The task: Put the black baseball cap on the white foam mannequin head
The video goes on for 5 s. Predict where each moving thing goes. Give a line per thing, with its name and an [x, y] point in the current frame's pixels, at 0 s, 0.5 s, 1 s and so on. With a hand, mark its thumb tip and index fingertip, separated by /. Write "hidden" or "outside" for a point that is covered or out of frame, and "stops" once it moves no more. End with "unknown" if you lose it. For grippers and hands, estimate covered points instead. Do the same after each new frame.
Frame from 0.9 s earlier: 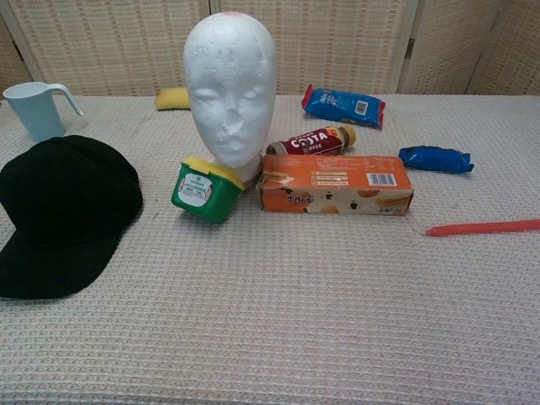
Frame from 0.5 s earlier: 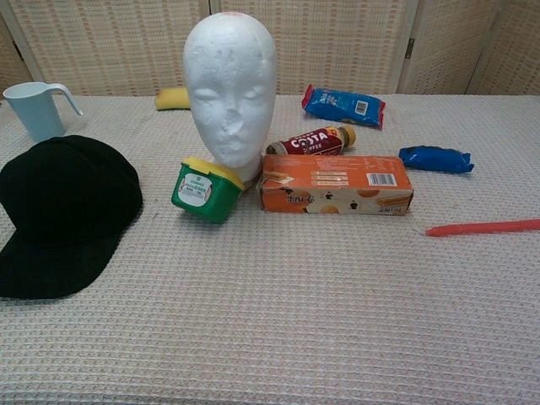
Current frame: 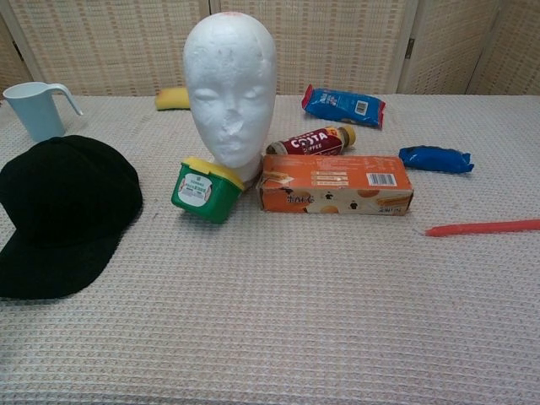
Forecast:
black baseball cap: [64, 214] [64, 214] [64, 214] [69, 204] [71, 175] [65, 125] [90, 52] [157, 8] [224, 8] [234, 39] [226, 65]
five-fingered robot hand: outside [23, 335]/[35, 283] [37, 288]/[39, 269] [34, 263]/[34, 251] [26, 221]/[23, 211] [20, 155]/[17, 144] [40, 63]/[37, 49] outside [154, 15]/[155, 3] [155, 59]/[158, 46] [142, 101]/[140, 60]

